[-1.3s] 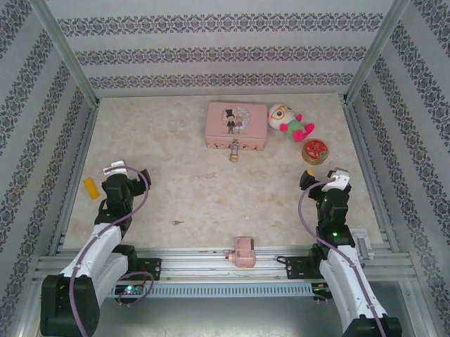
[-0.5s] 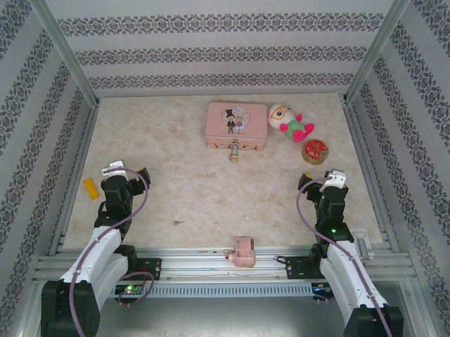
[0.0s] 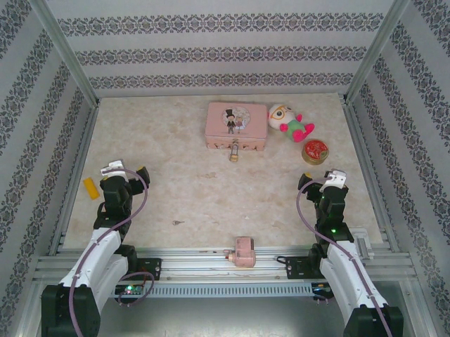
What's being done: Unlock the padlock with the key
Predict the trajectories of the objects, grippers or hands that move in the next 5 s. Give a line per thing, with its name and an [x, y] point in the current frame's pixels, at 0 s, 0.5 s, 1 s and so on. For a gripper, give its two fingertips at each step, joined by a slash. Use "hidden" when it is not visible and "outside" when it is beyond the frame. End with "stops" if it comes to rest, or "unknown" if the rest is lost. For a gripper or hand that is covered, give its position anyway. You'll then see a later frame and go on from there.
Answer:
pink illustrated box: [236, 126] [236, 126] [236, 126] [236, 126] [236, 126] [232, 130] [222, 141] [212, 151] [205, 161] stops
brass padlock: [234, 153] [234, 153] [234, 153] [234, 153] [234, 153] [231, 157] [225, 167] [218, 177] [214, 188] [213, 189] hidden
robot's left gripper: [114, 175]/[140, 168] [119, 164]/[144, 158] [126, 148]/[149, 141] [161, 133]/[180, 126] [193, 130]/[207, 124] [202, 130]/[214, 126] [198, 138]/[204, 136] [181, 159]/[187, 156] [171, 180]/[177, 177] [175, 171]/[184, 167] [168, 166]/[188, 157]
robot's right gripper: [308, 174]/[333, 182] [308, 171]/[333, 179] [305, 154]/[328, 163] [276, 136]/[293, 142] [256, 128]/[271, 133] [254, 129]/[266, 133] [248, 132]/[258, 135] [234, 152]/[244, 155] [225, 167]/[236, 168] [226, 159]/[239, 161] [229, 154]/[245, 156]

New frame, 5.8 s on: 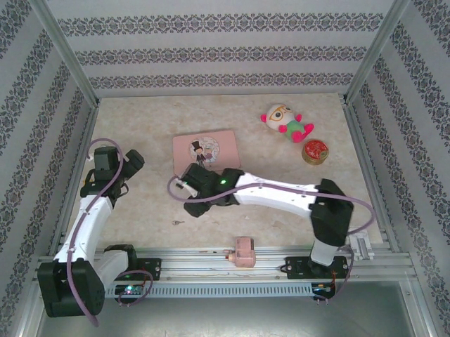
small silver key: [178, 223] hidden hidden hidden hidden hidden hidden hidden hidden hidden [222, 158]
robot's left gripper: [116, 174]/[136, 158] [109, 175]/[128, 158] [110, 175]/[128, 157] [110, 175]/[128, 157] [111, 175]/[128, 158] [114, 174]/[131, 157] [129, 162]/[144, 151] [166, 160]/[182, 165] [202, 167]/[213, 182] [219, 160]/[227, 174] [222, 156]/[228, 166]
robot's right gripper: [191, 207]/[200, 197] [179, 222]/[184, 211] [173, 226]/[178, 215] [173, 225]/[177, 217] [176, 221]/[176, 221] [183, 207]/[183, 207] [192, 180]/[192, 179] [209, 159]/[209, 159] [226, 147]/[226, 147] [224, 151]/[224, 151] [223, 151]/[223, 151]

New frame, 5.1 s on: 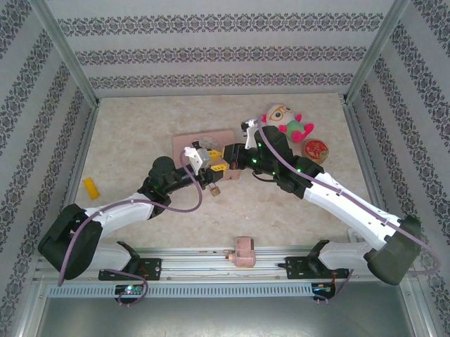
small silver key: [222, 158] [222, 158] [223, 159] [223, 163] [221, 175] [219, 181] [218, 181] [220, 179] [228, 169] [236, 152] [234, 143]
robot's left gripper: [222, 156]/[228, 165] [224, 156]/[227, 162] [225, 158]/[226, 159] [223, 162]/[223, 162] [221, 174]/[221, 174] [219, 182]/[219, 182] [219, 182]/[219, 182] [218, 182]/[218, 183] [213, 167]/[217, 183] [217, 152]/[225, 159] [225, 147]/[230, 150]
robot's right gripper: [223, 151]/[223, 151] [222, 151]/[223, 151] [223, 152]/[223, 152] [228, 151]/[231, 149] [223, 170]/[227, 165] [219, 179]/[221, 175] [219, 180]/[221, 178] [220, 179]/[220, 179] [234, 168]/[234, 168] [240, 152]/[240, 152] [237, 143]/[237, 143]

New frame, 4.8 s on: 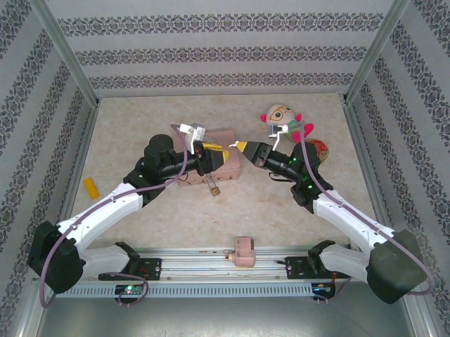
small silver key: [234, 145] [233, 141] [231, 140] [231, 141] [229, 143] [221, 158] [216, 170] [215, 174] stops
robot's left gripper: [222, 149]/[228, 153] [223, 138]/[227, 140] [227, 138]/[228, 139] [227, 140]/[228, 140] [228, 142]/[228, 142] [219, 152]/[219, 152] [214, 173]/[214, 173] stops
robot's right gripper: [238, 145]/[238, 145] [237, 141]/[237, 141] [234, 142]/[234, 142] [234, 141]/[234, 141] [234, 140]/[234, 141] [247, 149]/[252, 146] [237, 164]/[240, 159] [221, 171]/[223, 167] [217, 175]/[219, 172] stops

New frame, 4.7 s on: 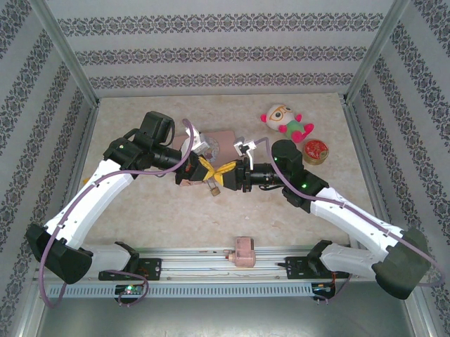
small silver key: [215, 174] [215, 174] [220, 172] [228, 169] [238, 176] [250, 189] [254, 185] stops
robot's left gripper: [213, 173]/[213, 173] [213, 173]/[213, 173] [213, 171]/[213, 171] [202, 147]/[213, 164] [191, 169]/[214, 174] [193, 191]/[216, 191] [203, 186]/[221, 185] [202, 187]/[217, 187] [200, 190]/[213, 190] stops
robot's right gripper: [215, 177]/[216, 174] [215, 177]/[216, 174] [217, 174]/[217, 173] [226, 171]/[227, 171] [245, 180]/[245, 180] [252, 189]/[252, 189] [256, 187]/[256, 187] stops

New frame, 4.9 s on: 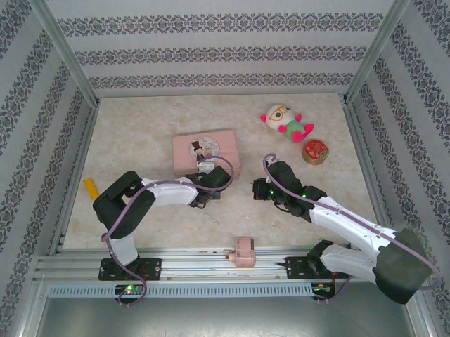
pink illustrated box: [206, 158] [208, 156] [210, 154] [212, 152] [215, 150] [214, 149] stops
small silver key: [253, 184] [252, 186] [252, 188] [251, 191] [246, 194] [241, 194] [240, 191] [239, 189] [239, 187] stops
robot's left gripper: [202, 188]/[212, 188] [203, 188]/[211, 188] [204, 188]/[211, 188] [222, 184]/[228, 184] [227, 182]/[233, 181] [230, 180]/[235, 177] [232, 179]/[237, 176] stops
robot's right gripper: [255, 185]/[255, 185] [255, 185]/[255, 185] [254, 183]/[254, 183] [252, 191]/[252, 191] [245, 195]/[246, 195] [241, 195]/[241, 195] [243, 193]/[243, 193] [240, 191]/[240, 191] [241, 191]/[241, 191] [244, 188]/[244, 188] [242, 186]/[242, 187]

